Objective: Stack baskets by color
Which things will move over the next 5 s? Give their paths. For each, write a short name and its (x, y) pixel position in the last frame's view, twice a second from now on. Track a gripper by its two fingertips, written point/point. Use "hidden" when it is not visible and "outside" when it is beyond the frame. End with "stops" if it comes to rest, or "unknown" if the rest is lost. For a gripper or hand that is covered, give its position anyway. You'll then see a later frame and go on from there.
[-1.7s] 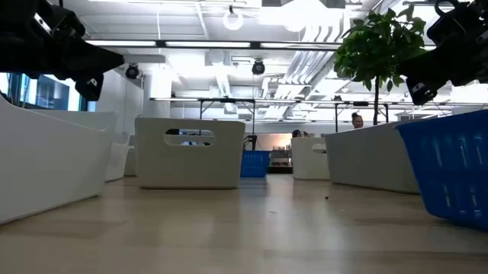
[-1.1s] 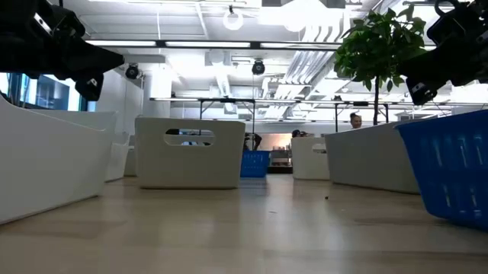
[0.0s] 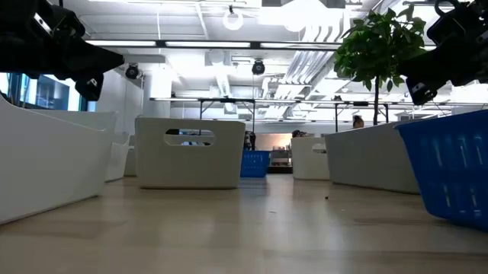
robot's left gripper: (124, 61)/(124, 60) (124, 61)/(124, 61) (124, 61)/(124, 61) (124, 61)/(124, 60) (124, 61)/(124, 60) (124, 61)/(124, 61) (124, 61)/(124, 61) (124, 21)/(124, 21) outside outside outside
robot's right gripper: (396, 72)/(396, 72) (396, 72)/(396, 72) (396, 72)/(396, 72) (391, 60)/(391, 60) outside outside outside/(348, 4) outside/(348, 10) outside outside outside/(342, 2)

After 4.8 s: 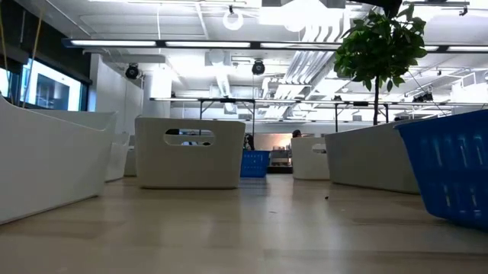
white plastic basket: (395, 155) (395, 155) (395, 155) (395, 155) (395, 155) (396, 155) (400, 155) (364, 96) (321, 59) (261, 12) (256, 1)
robot's right gripper: outside outside/(334, 20) (404, 92)/(415, 106) (420, 143)/(445, 148) (412, 159)/(439, 163) (415, 165)/(436, 168) (427, 175)/(429, 175) (366, 116)/(366, 116) (332, 94)/(332, 94) (247, 35)/(247, 35) outside

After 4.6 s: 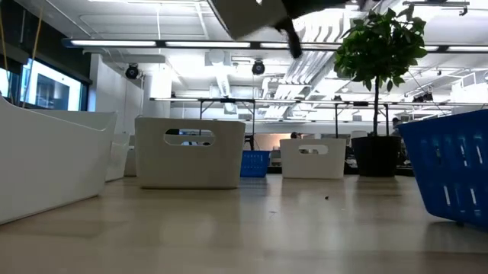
white plastic basket: (248, 2) (258, 1) (269, 0) (264, 12) (248, 32) (210, 49) (206, 72) (204, 78) (214, 89) (220, 94) (221, 103)
white plastic basket: (190, 153) (190, 153) (190, 153) (190, 153) (190, 153) (190, 153) (190, 153) (210, 153) (215, 153) (217, 153) (221, 153)
robot's right gripper: (236, 20)/(236, 20) outside outside (255, 12)/(255, 12) (253, 50)/(253, 50) (225, 79)/(225, 79) (233, 115)/(233, 115) (231, 112)/(231, 112) (244, 116)/(244, 116) (245, 118)/(245, 118) (248, 126)/(248, 126)

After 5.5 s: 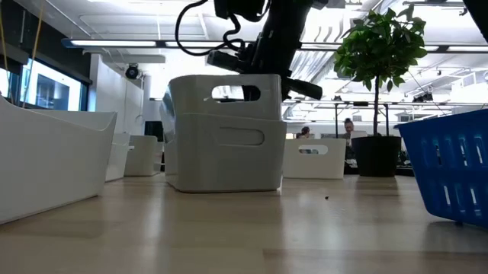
white plastic basket: (222, 114) (226, 132) stops
white plastic basket: (134, 155) (134, 155) (134, 155) (134, 155) (134, 155) (134, 155) (134, 155) (134, 152) (135, 138) (136, 124) (141, 101)
robot's left gripper: outside outside outside outside outside outside (157, 84)/(162, 81) (149, 131)/(156, 131) (140, 147)/(146, 148) (141, 145)/(142, 145) (159, 89)/(159, 89)
robot's right gripper: (246, 128)/(251, 129) (256, 108)/(279, 111) (306, 98)/(322, 104) (297, 9)/(300, 31) outside/(297, 14) stops

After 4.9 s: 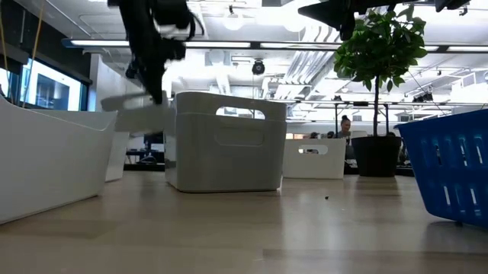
white plastic basket: (226, 132) (226, 132) (226, 132) (226, 132) (221, 132) (185, 130) (169, 132) stops
white plastic basket: (225, 153) (225, 153) (225, 153) (225, 153) (220, 153) (185, 152) (168, 153) stops
white plastic basket: (137, 113) (156, 56) (196, 33) (220, 48) (206, 70) (180, 72) (169, 79) (165, 84) (164, 98) (165, 115) (165, 117)
robot's left gripper: (158, 103)/(158, 103) (175, 30)/(175, 30) outside (249, 16)/(249, 16) (243, 57)/(243, 57) (220, 55)/(220, 55) (206, 67)/(206, 67) (193, 77)/(193, 77) (195, 77)/(195, 76) (202, 74)/(199, 69) outside
robot's right gripper: outside/(297, 11) outside/(301, 17) (298, 9)/(306, 26) (302, 19)/(312, 33) (303, 23)/(313, 36) (304, 30)/(315, 41) (305, 31)/(315, 42) (305, 34)/(316, 45) (305, 34)/(316, 45) (305, 34)/(316, 45) (302, 30)/(311, 42)

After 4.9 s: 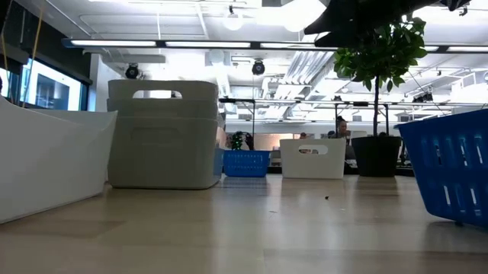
robot's right gripper: (304, 32)/(313, 43) (299, 10)/(304, 29) outside/(300, 14) outside/(300, 14) outside/(300, 14) outside/(300, 18) stops

